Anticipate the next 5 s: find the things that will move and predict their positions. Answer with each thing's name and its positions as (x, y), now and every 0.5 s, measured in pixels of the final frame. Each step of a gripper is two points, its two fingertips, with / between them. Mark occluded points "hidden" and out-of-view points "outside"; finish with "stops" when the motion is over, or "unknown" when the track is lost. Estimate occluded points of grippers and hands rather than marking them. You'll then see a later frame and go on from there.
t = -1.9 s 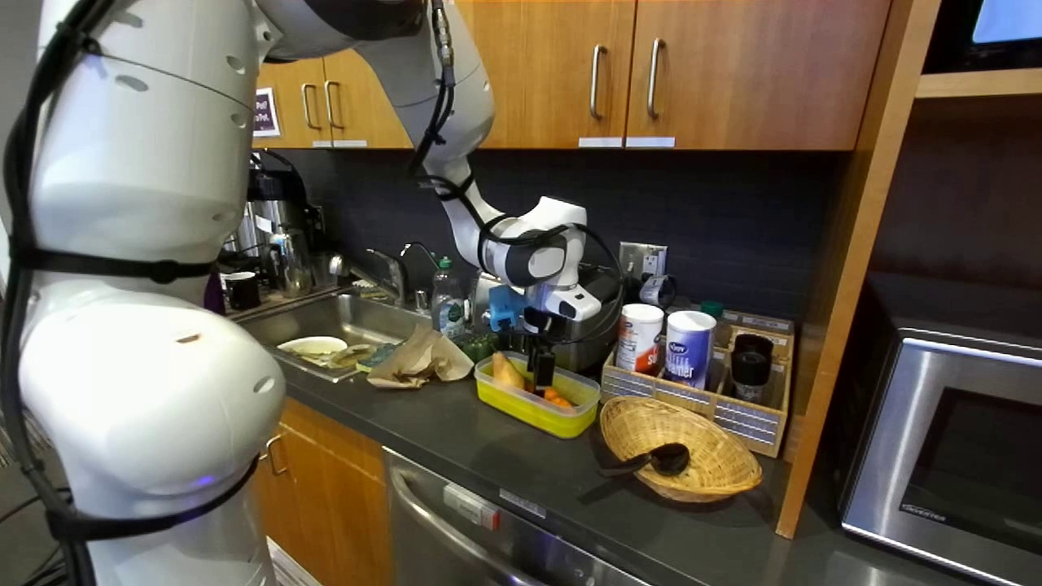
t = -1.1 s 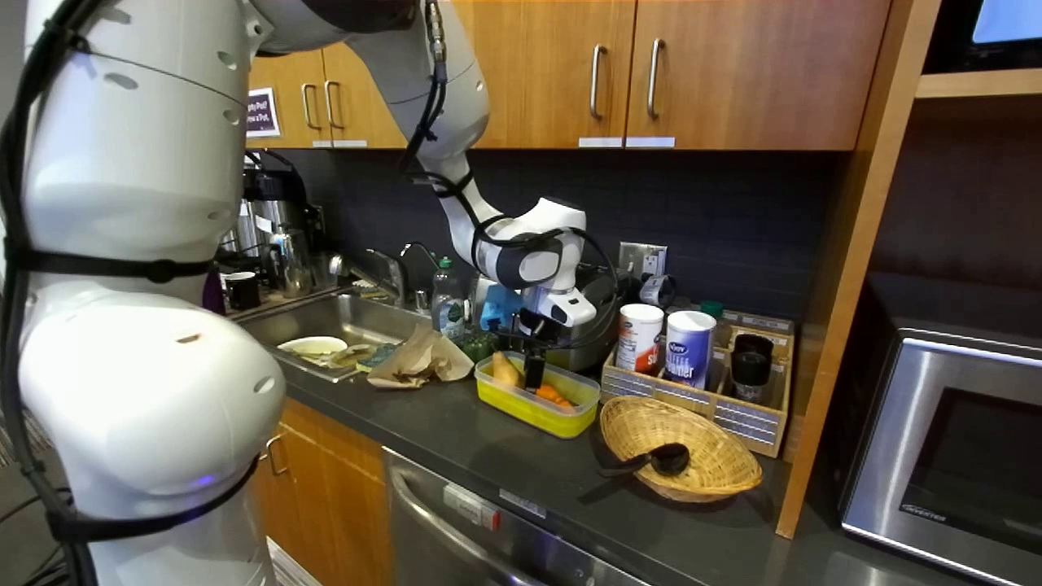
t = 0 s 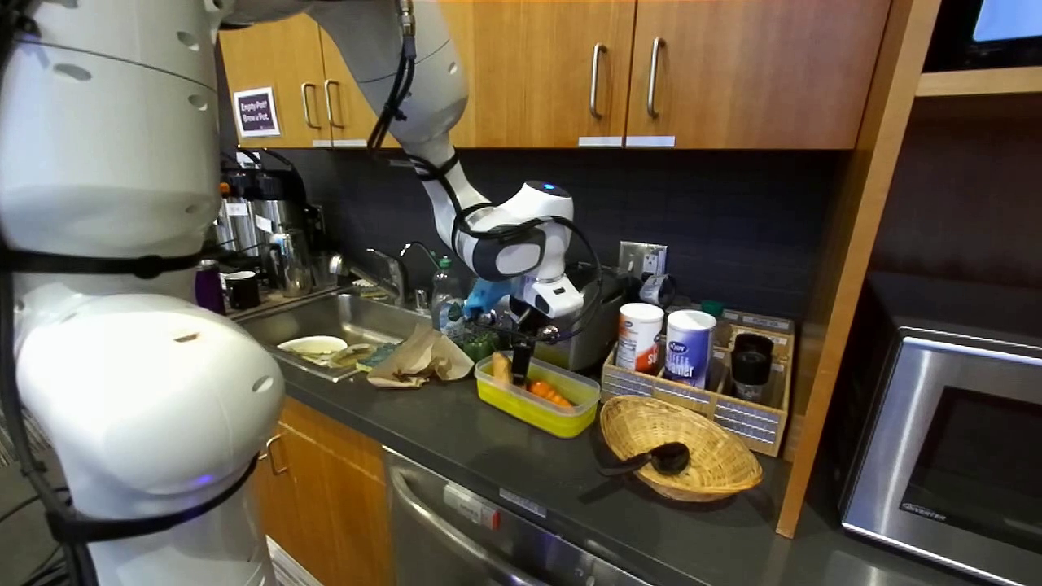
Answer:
gripper: (519, 382)/(525, 354) (509, 383)/(517, 355) (509, 385)/(514, 359) (518, 394)/(516, 372) (522, 394)/(516, 373) (523, 391)/(512, 372) (524, 390)/(507, 374) (520, 392)/(500, 376) (521, 396)/(500, 381) stops

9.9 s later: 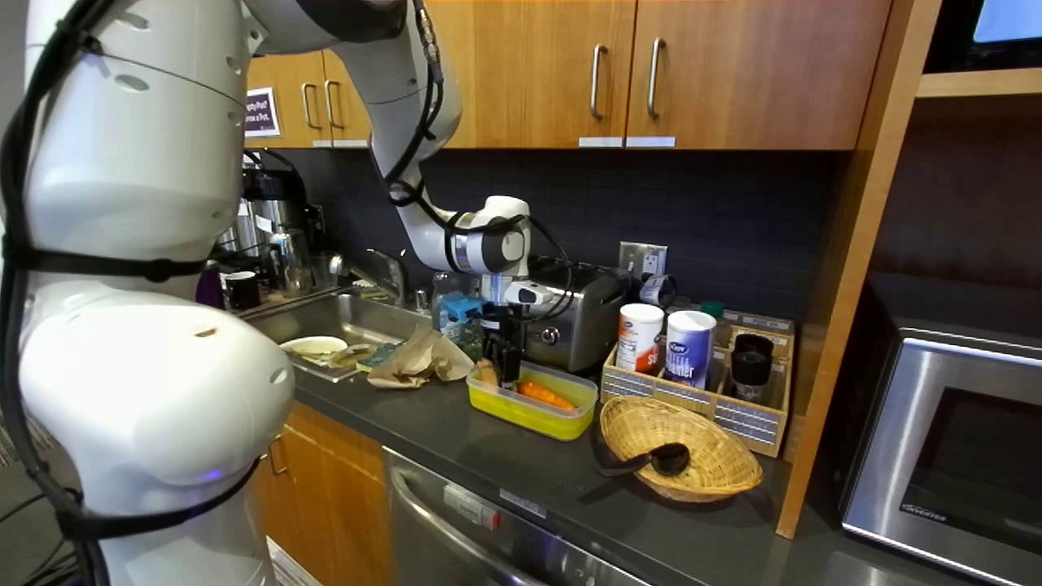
brown pear: (488, 378) (488, 378) (488, 375) (489, 362) (495, 341) (515, 327) (540, 320) (554, 322) (578, 334) (591, 342) (602, 350)
gripper: (504, 398)/(492, 386) (503, 398)/(491, 386) (502, 395)/(491, 383) (501, 379)/(491, 366) (503, 356)/(497, 339) (516, 338)/(514, 317) (538, 336)/(542, 312) (550, 341)/(557, 316) (565, 350)/(578, 326) (579, 359)/(598, 336) (586, 363)/(610, 342)

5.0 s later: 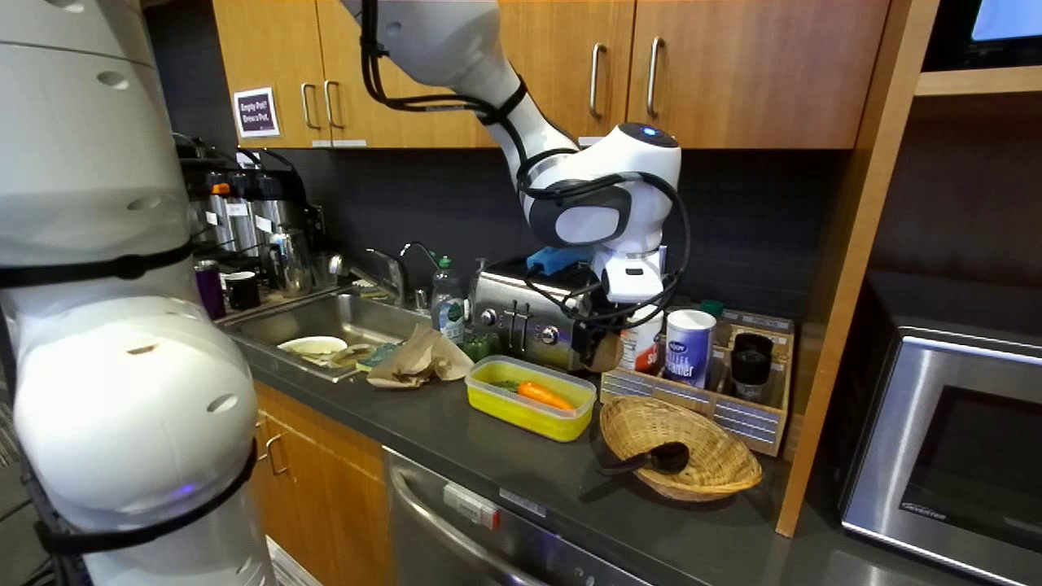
brown pear: (602, 350) (615, 369) (627, 387) (635, 396) (643, 405) (648, 413) (650, 420) (653, 424) stops
gripper: (586, 363)/(610, 342) (594, 381)/(621, 361) (605, 396)/(633, 377) (617, 411)/(647, 392) (623, 415)/(652, 396) (626, 423)/(654, 403) (628, 429)/(655, 408) (629, 430)/(658, 408) (629, 425)/(664, 399) (620, 420)/(651, 392) (603, 412)/(630, 384)

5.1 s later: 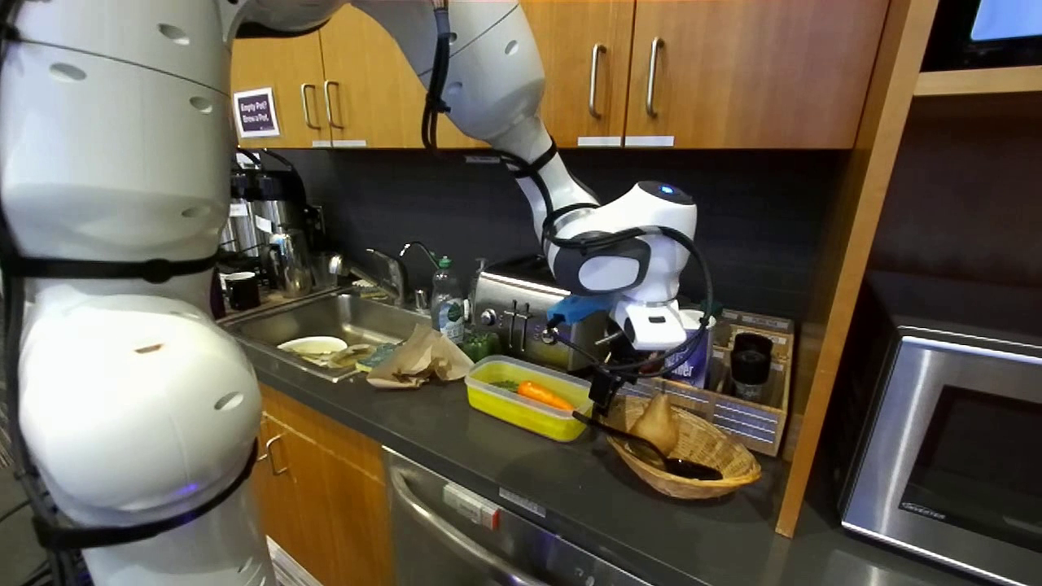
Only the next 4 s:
gripper: (602, 412)/(628, 383) (582, 413)/(603, 383) (563, 406)/(581, 377) (546, 398)/(563, 369) (532, 387)/(547, 356) (530, 384)/(542, 352) (527, 386)/(535, 354) (530, 392)/(539, 359) (532, 396)/(543, 362)

